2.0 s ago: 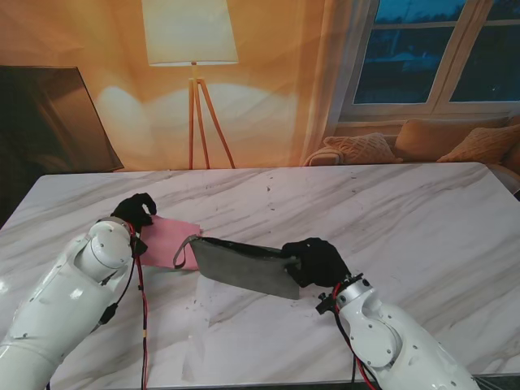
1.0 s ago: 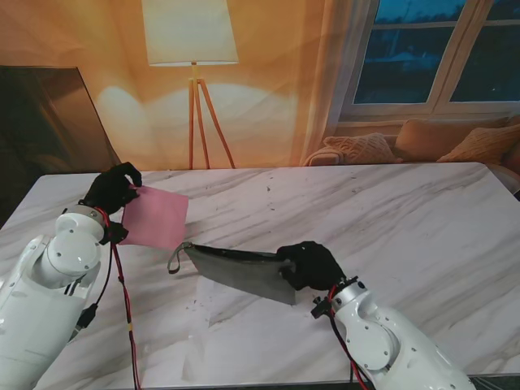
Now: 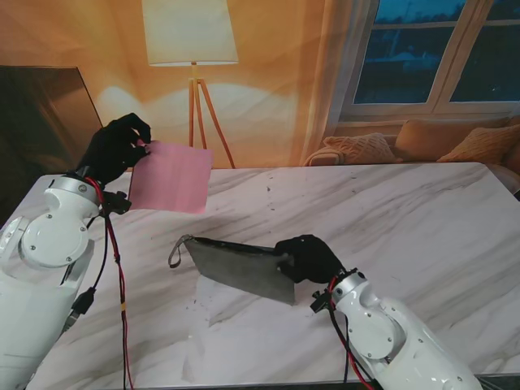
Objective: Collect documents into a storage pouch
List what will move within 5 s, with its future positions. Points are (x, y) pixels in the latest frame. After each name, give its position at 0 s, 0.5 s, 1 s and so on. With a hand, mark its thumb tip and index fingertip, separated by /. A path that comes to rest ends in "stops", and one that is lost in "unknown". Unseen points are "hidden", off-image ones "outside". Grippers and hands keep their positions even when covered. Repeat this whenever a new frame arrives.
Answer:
pink paper sheet: (171, 177) (197, 169) (221, 188) (233, 204) (240, 215) (242, 225) (242, 229) (241, 224) stops
left robot hand: (146, 150)/(148, 141) (170, 139)/(170, 131) (199, 154)/(199, 147) (214, 168)/(213, 161) (222, 179)/(222, 172) (225, 191)/(225, 184) (223, 198)/(228, 188) (222, 203)/(234, 186) (223, 207)/(236, 185) (226, 207)/(241, 168) (225, 207)/(233, 171)

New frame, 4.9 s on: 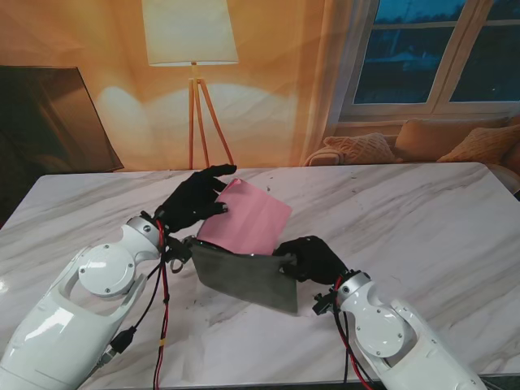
pink paper sheet: (243, 222) (245, 223) (243, 232) (240, 240) (241, 243) (239, 243) (238, 241) (237, 241) stops
left robot hand: (225, 207)/(235, 168) (224, 204)/(227, 183) (223, 208)/(225, 195) (215, 219)/(219, 204) (216, 228)/(214, 209) (214, 235)/(210, 210) (221, 220)/(230, 199) (232, 210)/(247, 191) (235, 216)/(240, 208) (239, 219)/(245, 210) (237, 222)/(244, 212)

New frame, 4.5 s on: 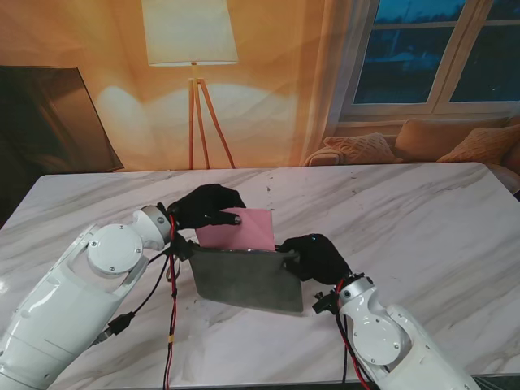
grey zippered pouch with wrist strap: (246, 278) (245, 273) (243, 268) (242, 266) (245, 266) (243, 267) (246, 269) (247, 267) (247, 266) stops
left robot hand: (239, 219)/(245, 210) (237, 222)/(244, 212) (236, 224)/(242, 214) (236, 232)/(243, 221) (241, 236)/(248, 223) (241, 233)/(245, 214) (243, 236)/(249, 211) (245, 239)/(253, 217) (245, 242)/(255, 222) (243, 235)/(254, 219) (238, 224)/(248, 210)
right robot hand: (284, 265)/(277, 250) (283, 265)/(275, 249) (282, 266)/(273, 248) (282, 270)/(274, 249) (284, 263)/(279, 247) (279, 261)/(276, 248) (280, 259)/(277, 246) (287, 258)/(280, 246) (291, 257)/(282, 245) (292, 256)/(283, 245) (292, 256)/(287, 245)

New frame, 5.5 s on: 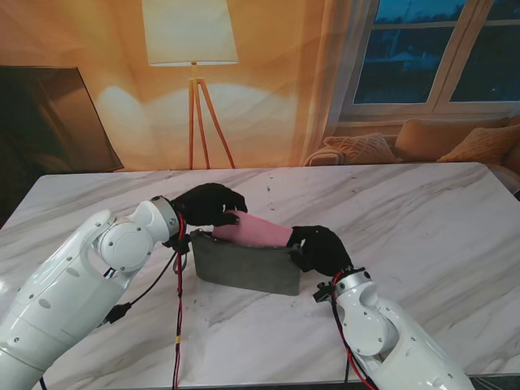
pink paper sheet: (247, 243) (245, 241) (246, 254) (248, 252) (249, 254) (249, 257) (249, 260) (249, 262) stops
left robot hand: (238, 220)/(245, 211) (232, 216)/(237, 206) (233, 237)/(240, 228) (237, 235)/(244, 224) (239, 232)/(245, 226) (239, 236)/(245, 229) (239, 241)/(246, 233) (240, 243)/(246, 235) (240, 244)/(245, 235) (242, 246)/(247, 235) (236, 242)/(241, 232)
right robot hand: (291, 256)/(288, 245) (288, 256)/(283, 245) (288, 255)/(288, 245) (288, 255)/(289, 245) (290, 256)/(289, 245) (292, 254)/(287, 239) (294, 251)/(285, 234) (292, 253)/(280, 233) (288, 255)/(277, 236) (287, 257)/(277, 238) (287, 258)/(280, 241)

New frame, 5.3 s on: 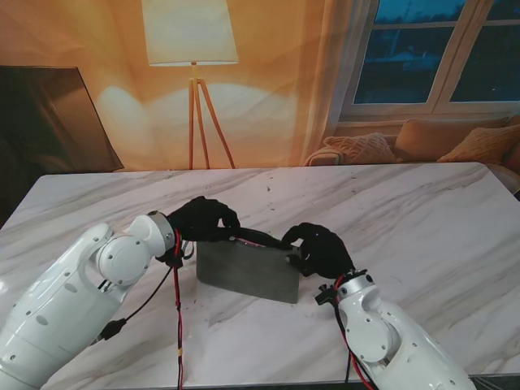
left robot hand: (232, 238)/(237, 229) (198, 232)/(198, 224) (185, 258)/(183, 249) (187, 270)/(186, 258) (191, 268)/(189, 256) (198, 263)/(196, 250) (205, 258)/(203, 245) (211, 253)/(209, 241) (211, 255)/(210, 241) (209, 255)/(209, 240) (210, 249)/(209, 236)
right robot hand: (288, 258)/(283, 243) (287, 259)/(281, 245) (285, 258)/(279, 245) (284, 259)/(279, 246) (284, 260)/(278, 249) (282, 262)/(276, 251) stops

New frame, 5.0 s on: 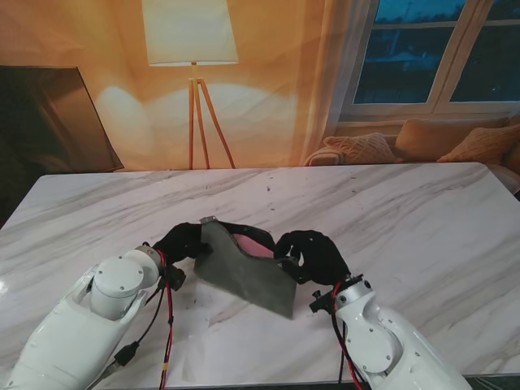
grey zippered pouch with wrist strap: (246, 266) (254, 264) (266, 262) (278, 264) (284, 268) (288, 271) (286, 271) (284, 270) (278, 267) (270, 263) (265, 262)
left robot hand: (210, 249)/(209, 236) (215, 246)/(213, 233) (228, 244)/(225, 230) (242, 245)/(240, 229) (248, 248)/(245, 230) (253, 250)/(251, 232) (251, 251)/(249, 234) (247, 251)/(246, 234) (241, 248)/(240, 231) (232, 244)/(231, 227) (227, 243)/(225, 225)
right robot hand: (280, 263)/(276, 253) (286, 253)/(280, 239) (276, 238)/(268, 221) (256, 228)/(245, 207) (246, 233)/(237, 211) (251, 227)/(252, 216) (251, 221)/(254, 211) (252, 214)/(256, 205) (257, 214)/(261, 205) (266, 215)/(269, 205) (271, 215)/(275, 205)

